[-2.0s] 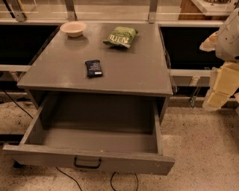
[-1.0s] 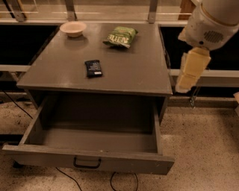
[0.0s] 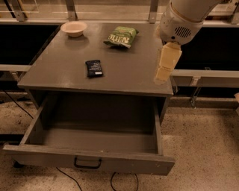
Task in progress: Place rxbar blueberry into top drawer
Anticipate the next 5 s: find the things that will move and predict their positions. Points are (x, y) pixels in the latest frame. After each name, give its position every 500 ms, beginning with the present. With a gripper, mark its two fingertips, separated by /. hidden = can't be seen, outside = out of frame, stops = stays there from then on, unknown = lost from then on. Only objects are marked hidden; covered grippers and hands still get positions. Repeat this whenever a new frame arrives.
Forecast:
beige robot gripper: (158, 82)/(156, 34) (155, 81)/(153, 35) (145, 78)/(146, 35) (137, 75)/(138, 36) (128, 71)/(131, 36) (126, 71)/(129, 37) (120, 69)/(124, 38) (118, 67)/(123, 37) (115, 66)/(120, 37) (110, 65)/(116, 37) (106, 65)/(112, 37)

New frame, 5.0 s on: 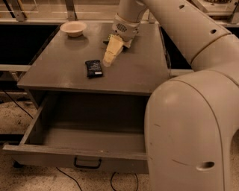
beige robot gripper: (106, 65)/(112, 37) (104, 64)/(110, 37) (100, 63)/(106, 36) (98, 65)/(104, 37) (96, 66)/(102, 39) (96, 68)/(102, 40) (97, 70)/(103, 42) (97, 70)/(102, 43) (96, 71)/(101, 45) (94, 71)/(99, 46) (92, 73)/(97, 48)

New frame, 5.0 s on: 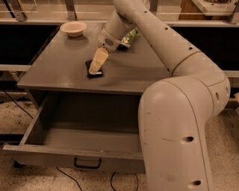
dark blue rxbar: (94, 69) (94, 69) (94, 69) (94, 69) (94, 70) (94, 71) (93, 72) (91, 70) (82, 65) (83, 65) (81, 66)
beige robot gripper: (92, 73)/(97, 48) (90, 77)/(94, 53) (89, 78)/(92, 54) (88, 77)/(91, 56) (88, 75)/(89, 61) (87, 73)/(88, 65) (87, 72)/(87, 68) (84, 69)/(84, 65) (75, 58)/(76, 55) (76, 59)/(76, 55) (74, 60)/(74, 57)

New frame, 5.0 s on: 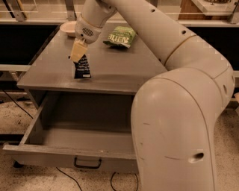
dark blue rxbar: (81, 66) (85, 59) (89, 51) (99, 50) (105, 56) (104, 62) (104, 76) (103, 80) (100, 90) (99, 96) (102, 98)
beige robot gripper: (74, 60)/(74, 57) (77, 53)/(78, 49) (80, 45)/(81, 41) (89, 44)/(90, 40) (96, 50)/(96, 46) (95, 57)/(96, 53) (96, 70)/(96, 67) (95, 75)/(95, 71) (94, 84)/(94, 80) (94, 91)/(94, 87) (96, 92)/(96, 89)

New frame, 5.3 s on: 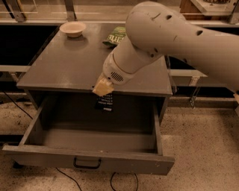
dark blue rxbar: (103, 99) (106, 102) (107, 107) (107, 113) (107, 116) (108, 124) (108, 127) (107, 129) (106, 131) (108, 129) (109, 134)
beige robot gripper: (97, 94)/(97, 90) (100, 97)/(100, 93) (101, 101)/(101, 98) (102, 107)/(102, 104) (102, 110)/(102, 107) (104, 117)/(104, 114) (104, 121)/(104, 118) (103, 122)/(103, 119) (102, 124)/(102, 121) (104, 122)/(104, 119) (105, 127)/(106, 124)

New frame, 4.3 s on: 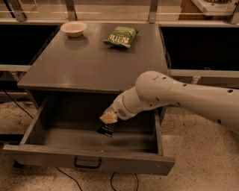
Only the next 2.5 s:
dark blue rxbar: (108, 127) (108, 133) (109, 134) (109, 138) (109, 139) (108, 141)
beige robot gripper: (103, 121)/(104, 118) (104, 126)/(105, 123) (105, 127)/(106, 124) (105, 131)/(106, 128) (105, 132)/(106, 129) (104, 133)/(107, 126)

